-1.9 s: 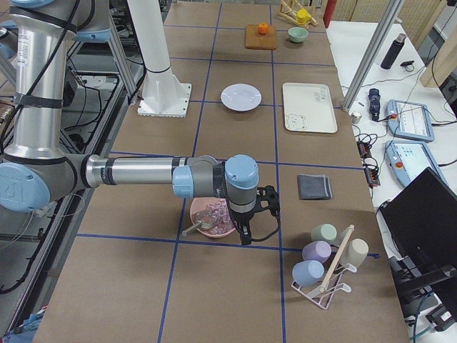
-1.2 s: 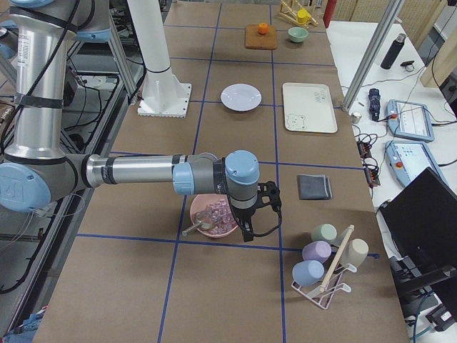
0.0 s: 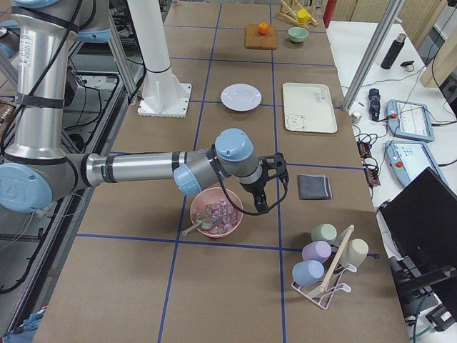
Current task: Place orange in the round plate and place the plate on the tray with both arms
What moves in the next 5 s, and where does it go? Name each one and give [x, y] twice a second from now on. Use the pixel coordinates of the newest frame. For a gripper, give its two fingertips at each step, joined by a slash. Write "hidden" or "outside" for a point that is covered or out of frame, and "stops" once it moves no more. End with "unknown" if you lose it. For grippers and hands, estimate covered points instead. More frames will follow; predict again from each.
orange: [263, 29] [263, 29] [263, 29] [263, 29] [263, 29] [263, 30] [269, 30] [269, 41] [258, 72] [251, 81] [244, 89]
robot's left gripper: outside [263, 0]/[261, 6] [264, 15]/[263, 22] [265, 22]/[264, 28] [263, 27]/[262, 33] [264, 30]/[263, 35] [270, 29]/[268, 34] [273, 40]/[274, 45] [257, 73]/[259, 79] [242, 94]/[243, 102] [239, 95]/[239, 103]
robot's right gripper: [261, 186]/[266, 209] [267, 173]/[269, 195] [266, 176]/[268, 197] [266, 176]/[268, 197] [265, 177]/[268, 197] [265, 177]/[267, 198] [265, 175]/[268, 196] [265, 163]/[271, 183] [261, 158]/[269, 177] stops

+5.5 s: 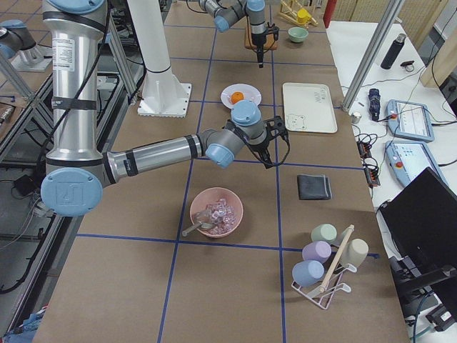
orange: [237, 98] [237, 98] [237, 98] [237, 98] [238, 97] [240, 97] [242, 95] [244, 91] stops
white round plate: [241, 97] [241, 97] [241, 97] [241, 97] [242, 96] [244, 95] [246, 94] stops
robot's left gripper: [261, 61]/[261, 69] [280, 15]/[277, 23] outside outside stops
robot's right gripper: [262, 146]/[269, 164] [260, 119]/[260, 138] [249, 99]/[243, 115] [234, 92]/[227, 107] [235, 96]/[229, 110] [240, 96]/[235, 108] [241, 98]/[238, 106] [242, 99]/[239, 105] [243, 99]/[238, 108] [244, 98]/[240, 106] [244, 100]/[241, 106]

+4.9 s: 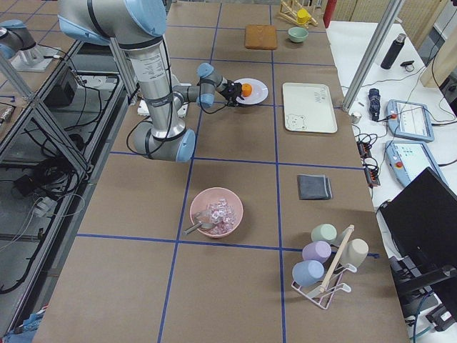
orange: [246, 90] [246, 89] [253, 87] [264, 87] [280, 89] [295, 91] [302, 94] [308, 97] hidden hidden hidden
white round plate: [248, 91] [249, 90] [252, 89] [262, 90] [277, 92] [292, 94] [299, 98] [305, 101] stops
robot's right gripper: [244, 100]/[241, 106] [244, 98]/[242, 102] [245, 90]/[244, 92] [252, 89]/[252, 90] [263, 88]/[263, 89] [286, 94]/[285, 95] [300, 96]/[300, 97] [303, 101]/[302, 104] [299, 96]/[294, 110] [305, 122]/[307, 137] [298, 159]/[304, 176]

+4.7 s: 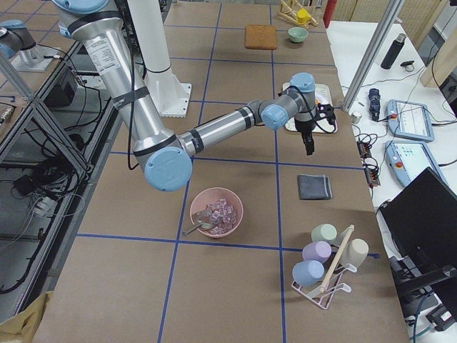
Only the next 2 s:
robot's right gripper: [305, 138]/[309, 154] [290, 176]/[297, 196] [261, 215]/[266, 241] [252, 226]/[256, 252] [251, 226]/[255, 252]

